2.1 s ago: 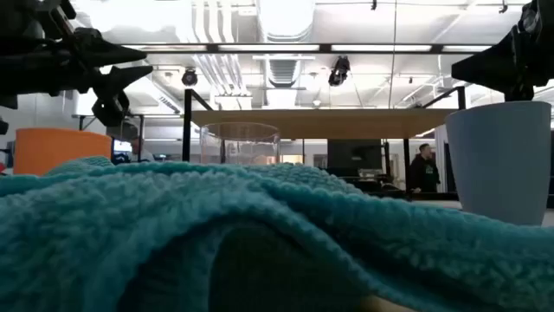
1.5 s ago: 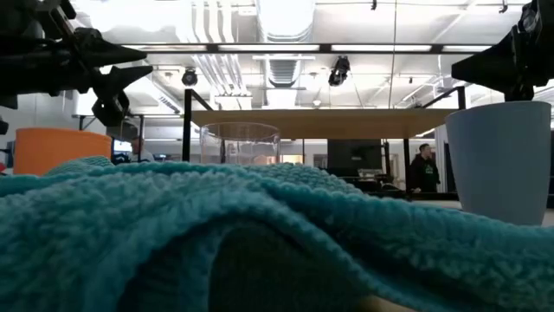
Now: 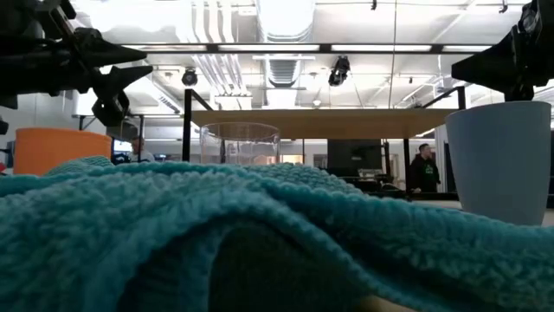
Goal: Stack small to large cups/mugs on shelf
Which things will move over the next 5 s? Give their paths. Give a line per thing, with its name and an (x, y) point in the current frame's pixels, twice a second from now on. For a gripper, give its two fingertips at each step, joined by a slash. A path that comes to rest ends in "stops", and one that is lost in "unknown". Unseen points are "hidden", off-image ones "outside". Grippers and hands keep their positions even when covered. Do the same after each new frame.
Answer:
robot's left gripper: (147, 71)/(142, 60) (147, 71)/(142, 60) (147, 71)/(142, 60) (149, 72)/(144, 62) (148, 22)/(142, 9) outside outside outside outside stops
robot's right gripper: (451, 70)/(451, 73) (451, 70)/(451, 73) (451, 69)/(451, 73) (451, 68)/(451, 73) (450, 42)/(450, 48) outside outside outside outside stops

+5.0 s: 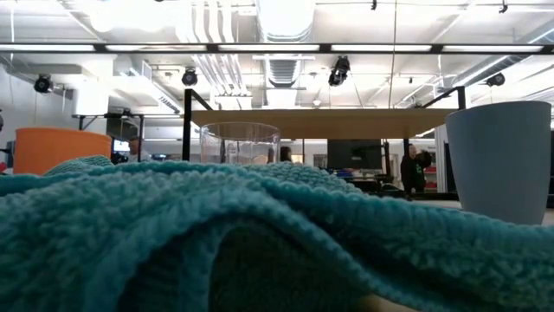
robot's right gripper: outside outside outside outside (496, 29)/(489, 32) (521, 77)/(512, 80) (525, 85)/(514, 88) (528, 88)/(518, 91) (521, 90)/(512, 93) (507, 92)/(498, 96) (519, 117)/(512, 119)

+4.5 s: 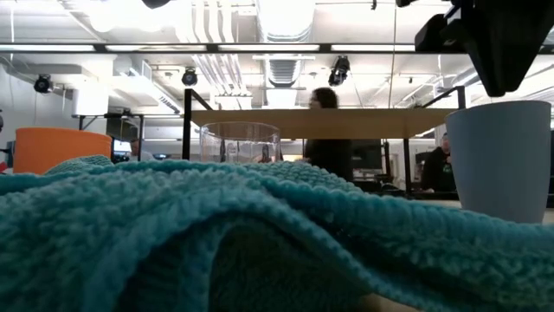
blue-grey cup: (499, 166) (499, 167) (499, 167) (497, 167) (424, 51) (356, 27) (309, 48) (303, 49) (323, 36) (376, 56) (407, 77)
robot's right gripper: (507, 92)/(498, 96) (519, 117)/(512, 119) (524, 139)/(518, 140) (517, 133)/(517, 133) (445, 16)/(445, 16) outside (298, 17)/(298, 17) (309, 39)/(309, 39) (325, 18)/(325, 18) (376, 39)/(376, 39) (407, 61)/(407, 61)

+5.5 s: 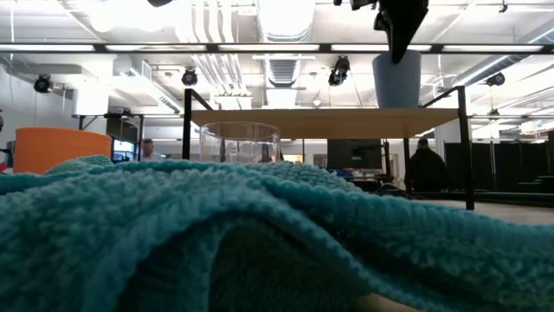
orange mug: (62, 174) (62, 174) (62, 174) (62, 174) (62, 174) (62, 174) (63, 174) (64, 174) (91, 155) (176, 59) (252, 22)
robot's left gripper: outside outside outside (145, 7)/outside (108, 65)/(107, 54) (111, 91)/(113, 80) (97, 133)/(99, 126) (96, 147)/(99, 142) (95, 141)/(95, 141) outside outside
robot's right gripper: (393, 64)/(392, 65) (367, 43)/(366, 45) outside (334, 32)/(330, 35) outside/(318, 4) outside outside outside outside outside outside

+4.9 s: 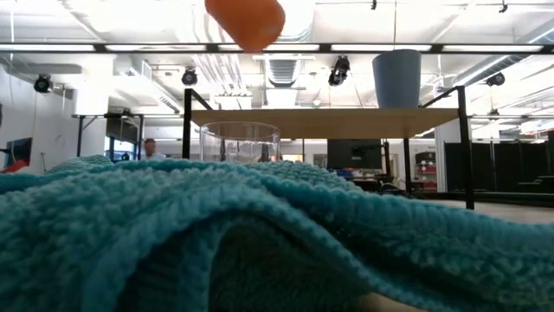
orange mug: (245, 12) (280, 61) (299, 82) (306, 83) (333, 84) stops
robot's left gripper: outside (277, 27)/(277, 27) (298, 56)/(298, 56) (303, 54)/(303, 54) (316, 34)/(316, 30) outside outside outside (220, 7)/outside (247, 44)/(247, 36) (232, 77)/(228, 72)

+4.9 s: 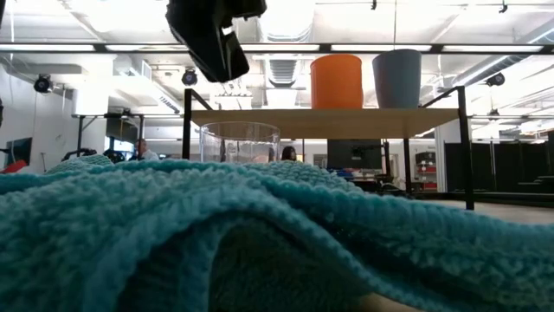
clear stemmed cup: (240, 175) (240, 175) (240, 175) (240, 175) (240, 175) (225, 167) (249, 101) (247, 53) (242, 37) (244, 59) (247, 81)
robot's left gripper: (227, 74)/(223, 68) (214, 98)/(210, 92) (227, 81)/(230, 73) (212, 104)/(216, 96) (209, 119)/(213, 112) (209, 146)/(213, 140) (242, 118)/(242, 118) (238, 34)/(238, 34) (233, 57)/(233, 57) (241, 82)/(241, 82) (251, 83)/(251, 83)

